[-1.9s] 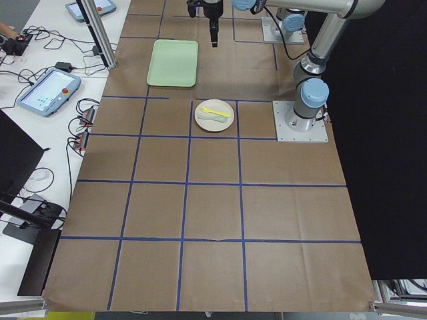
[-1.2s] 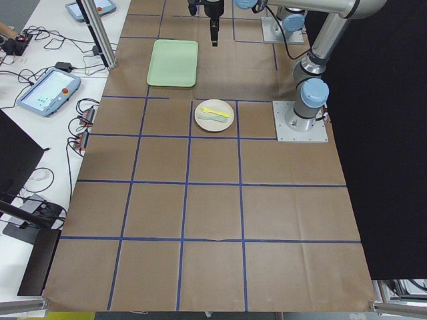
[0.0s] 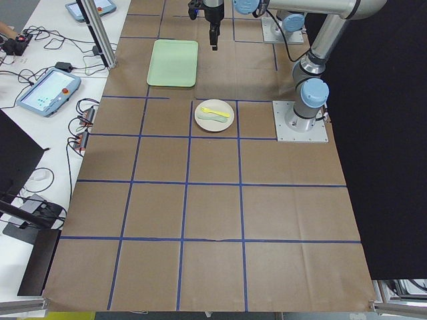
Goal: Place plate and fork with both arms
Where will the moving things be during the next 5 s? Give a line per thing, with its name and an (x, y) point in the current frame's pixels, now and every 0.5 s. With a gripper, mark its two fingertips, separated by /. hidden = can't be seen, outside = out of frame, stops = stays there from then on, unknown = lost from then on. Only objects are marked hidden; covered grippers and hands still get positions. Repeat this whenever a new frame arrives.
round off-white plate: (214, 115) (214, 115) (214, 115) (214, 115) (214, 115) (214, 115) (214, 115) (215, 115) (216, 113) (215, 108) (211, 99)
robot's left gripper: (215, 51)/(217, 37) (212, 66)/(216, 51) (209, 92)/(214, 76) (207, 110)/(211, 93) (205, 125)/(210, 109) (207, 134)/(213, 118) (208, 133)/(213, 119) (211, 129)/(212, 123) (211, 126)/(212, 125) (210, 123)/(210, 122) (207, 116)/(207, 115)

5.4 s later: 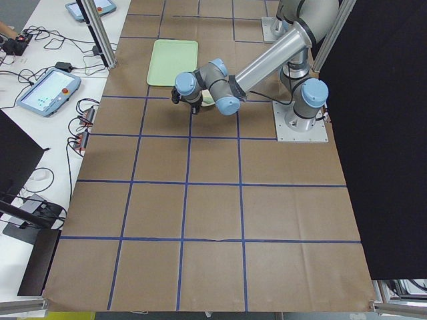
round off-white plate: (208, 91) (193, 74) (180, 61) (175, 61) (171, 61) stops
pale green spoon: (207, 99) hidden hidden hidden hidden hidden (168, 66) stops
robot's left gripper: (200, 105)/(201, 104) (190, 82)/(190, 80) (177, 68)/(177, 67) (170, 72)/(170, 71) (170, 73)/(170, 69) (174, 71)/(174, 58) (186, 61)/(187, 47) (214, 44)/(215, 30) (225, 41)/(226, 27) (221, 44)/(223, 31) (217, 46)/(220, 32)
robot's right gripper: outside outside outside outside outside outside outside outside (178, 12)/(179, 2) (169, 33)/(171, 23) (168, 47)/(171, 36)

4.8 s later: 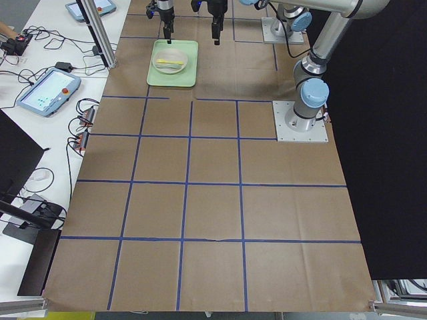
yellow plastic fork: (169, 62) (169, 62) (169, 62) (169, 62) (169, 62) (169, 62) (169, 62) (169, 62) (168, 61) (168, 61) (169, 53)
robot's right gripper: (169, 42)/(171, 32) (168, 53)/(170, 43) (168, 57)/(170, 48) (169, 58)/(170, 53) (170, 61)/(171, 56) (171, 63)/(172, 58) (171, 63)/(172, 58) (171, 63)/(172, 59) (170, 63)/(171, 60) (169, 62)/(169, 60) (168, 58)/(168, 56)

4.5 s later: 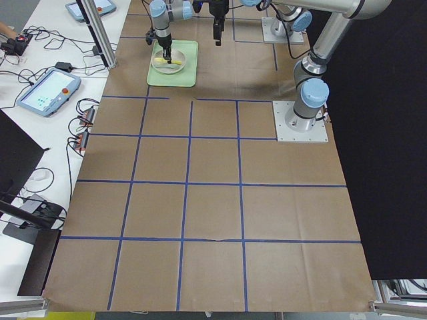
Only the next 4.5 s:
yellow plastic fork: (167, 61) (169, 53) (170, 45) (171, 43) (172, 45) stops
robot's right gripper: (169, 62)/(169, 60) (168, 57)/(168, 56) (171, 47)/(171, 45) (175, 39)/(176, 37) (176, 42)/(176, 40) (175, 47)/(175, 46) (174, 46)/(175, 42) (176, 36)/(178, 26) (184, 16)/(186, 7) outside

